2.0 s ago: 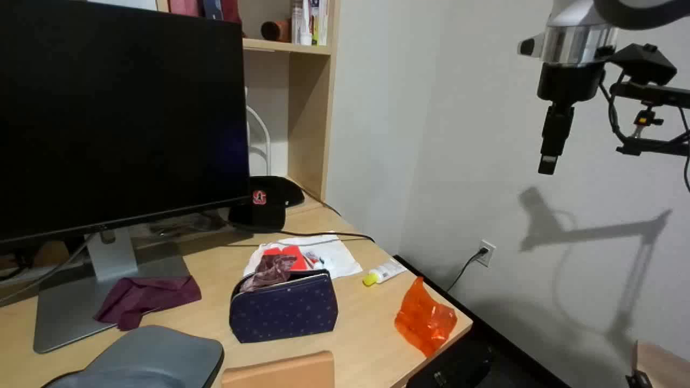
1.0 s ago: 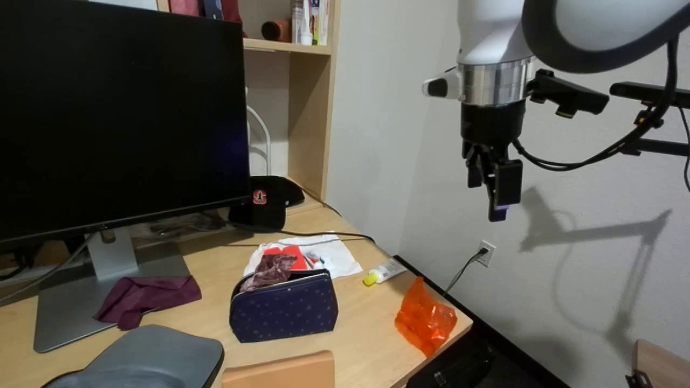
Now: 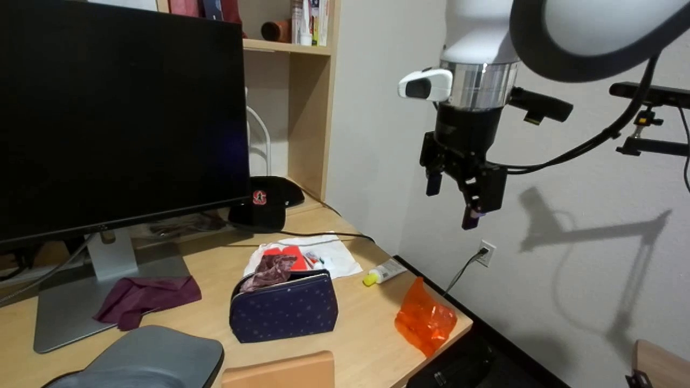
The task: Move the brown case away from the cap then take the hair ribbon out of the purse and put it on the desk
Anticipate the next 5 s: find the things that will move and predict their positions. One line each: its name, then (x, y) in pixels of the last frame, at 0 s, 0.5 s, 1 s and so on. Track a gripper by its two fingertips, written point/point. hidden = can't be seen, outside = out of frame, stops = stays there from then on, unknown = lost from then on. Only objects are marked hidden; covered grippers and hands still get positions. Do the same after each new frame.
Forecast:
brown glasses case: (279, 375) (279, 375) (279, 375) (279, 375) (279, 375) (279, 375) (274, 376) (269, 376) (263, 377) stops
gripper: (434, 195)/(467, 225) (377, 244)/(415, 278) (339, 301)/(391, 333) (313, 315)/(368, 345) (320, 336)/(360, 379) (310, 368)/outside (297, 374)/outside (292, 372)/outside outside outside (283, 358)/outside

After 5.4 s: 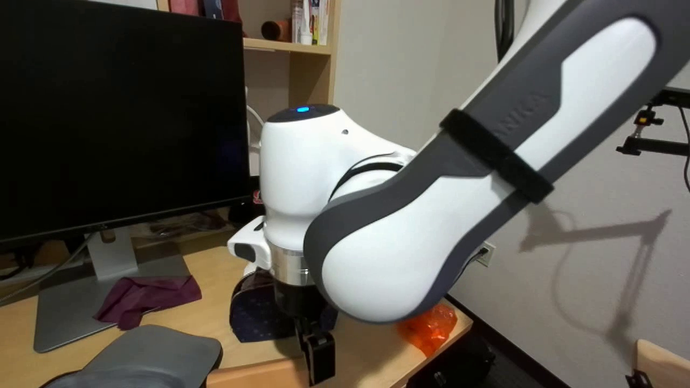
brown glasses case: (263, 377) (263, 377) (263, 377) (262, 378) (262, 376) (270, 357) (292, 307) (339, 230) (361, 207) (359, 178) (349, 163)
gripper: (297, 327)/(315, 379) (298, 347)/outside (290, 353)/outside (288, 361)/outside (287, 364)/outside (290, 346)/(301, 379) (319, 291)/(330, 324) (367, 217)/(372, 242) (381, 208)/(387, 232) (382, 181)/(382, 196) (370, 171)/(364, 180)

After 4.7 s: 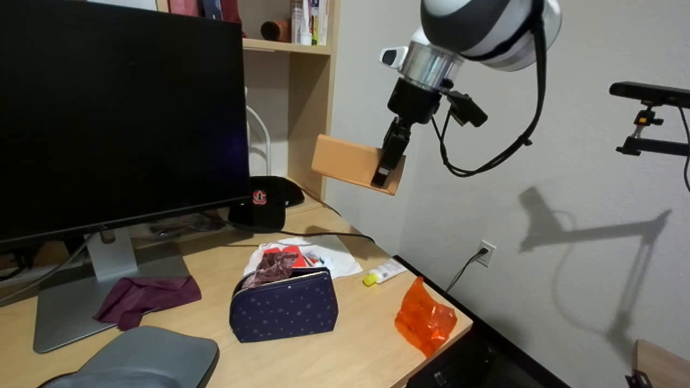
brown glasses case: (358, 165) (345, 163) (341, 167) (338, 176) (337, 191) (336, 204) (334, 210) (333, 217) (331, 215) stops
gripper: (380, 173)/(377, 184) (367, 172)/(360, 181) (362, 176)/(351, 183) (357, 185)/(342, 190) (352, 199)/(338, 202) (352, 214)/(338, 217) (351, 217)/(337, 220) (349, 228)/(336, 231) (346, 219)/(332, 222) (346, 217)/(333, 219) (345, 226)/(332, 229)

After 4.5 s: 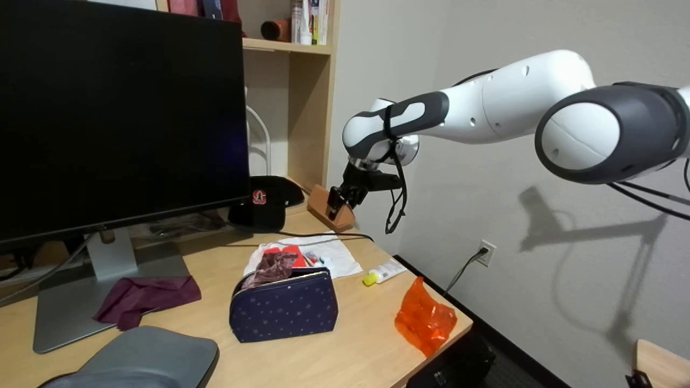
gripper: (346, 216)/(333, 218) (345, 226)/(332, 229) (348, 218)/(329, 222) (351, 202)/(331, 206) (372, 191)/(351, 196) (387, 189)/(367, 193) (409, 202)/(391, 208) (409, 203)/(392, 209) (395, 194)/(384, 209) (382, 209)/(382, 229) (369, 208)/(377, 228)

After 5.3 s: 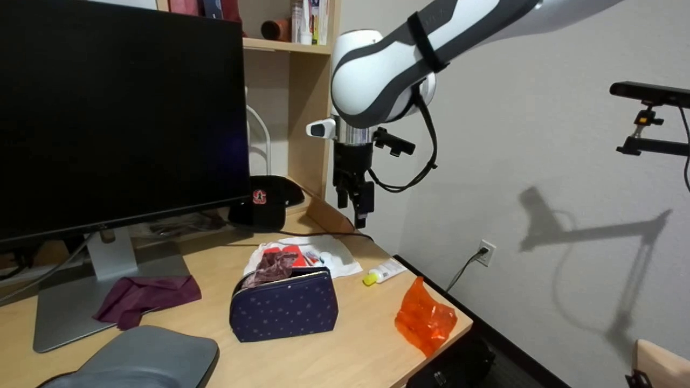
mauve satin hair scrunchie: (271, 272) (271, 272) (271, 272) (271, 272) (270, 272) (270, 275) (269, 275) (267, 267) (284, 249) (317, 242) (357, 263)
gripper: (343, 208)/(359, 227) (304, 230)/(329, 249) (295, 235)/(321, 255) (299, 240)/(321, 260) (288, 248)/(311, 269) (282, 260)/(298, 278) (285, 270)/(291, 276) (284, 257)/(286, 259) (294, 234)/(296, 237) (333, 230)/(334, 232) (377, 256)/(378, 258)

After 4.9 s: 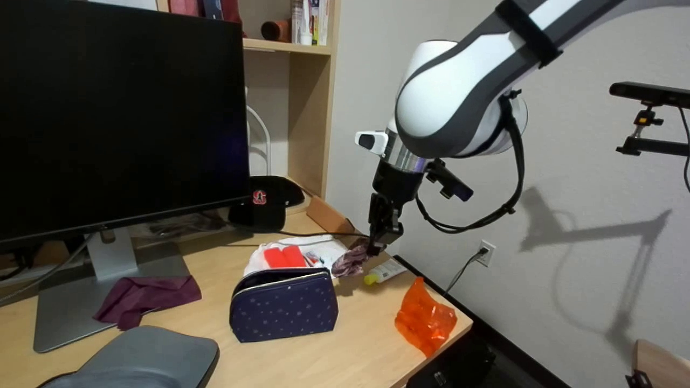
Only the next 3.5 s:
mauve satin hair scrunchie: (354, 259) (380, 291) (373, 307) (363, 303) (353, 299) stops
gripper: (371, 251)/(372, 254) (398, 282)/(398, 285) (388, 297)/(389, 300) (378, 288)/(378, 300) (372, 270)/(371, 294) (355, 251)/(354, 278) (369, 221)/(367, 246) (396, 200)/(389, 218)

